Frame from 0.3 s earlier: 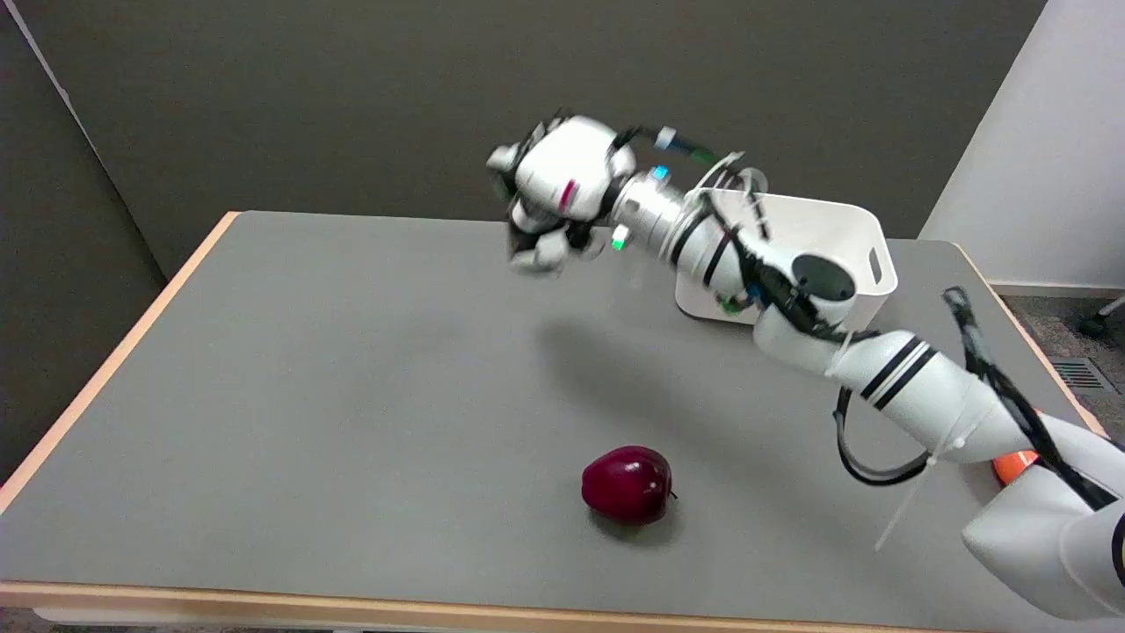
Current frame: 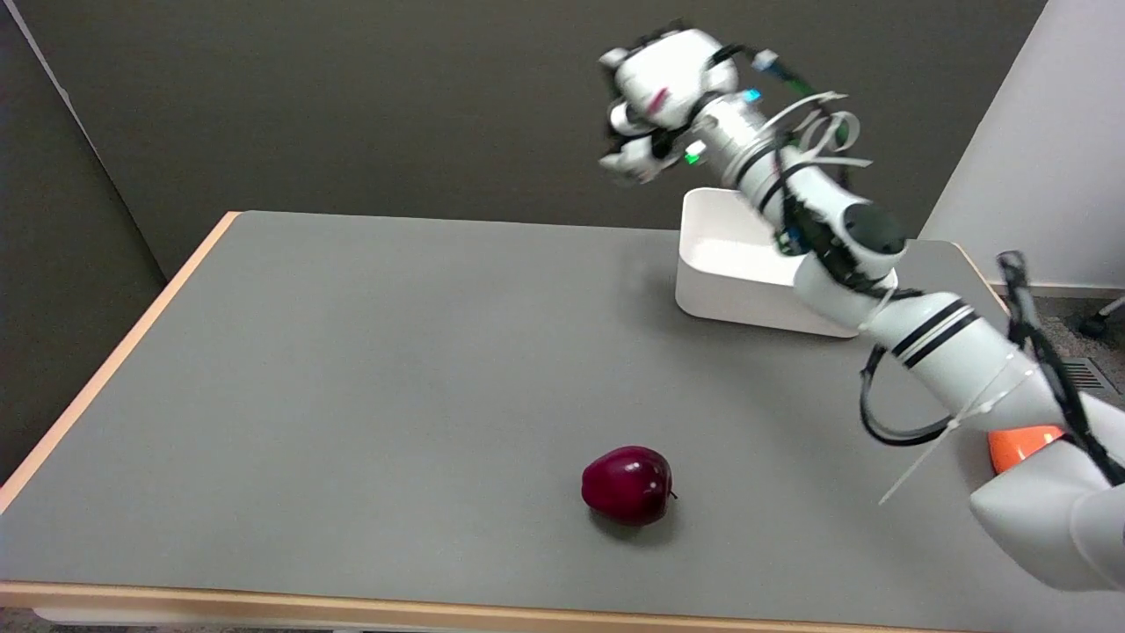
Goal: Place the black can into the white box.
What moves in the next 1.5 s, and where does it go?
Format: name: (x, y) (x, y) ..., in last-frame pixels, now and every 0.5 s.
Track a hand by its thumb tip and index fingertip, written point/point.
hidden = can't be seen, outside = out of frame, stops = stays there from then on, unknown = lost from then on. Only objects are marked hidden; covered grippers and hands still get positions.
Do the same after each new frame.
black can: (643, 127) (796, 172) (822, 233) (831, 249)
white robot hand: (603, 162)/(613, 114) (755, 187)/(770, 157) (777, 200)/(813, 125) (772, 188)/(820, 119)

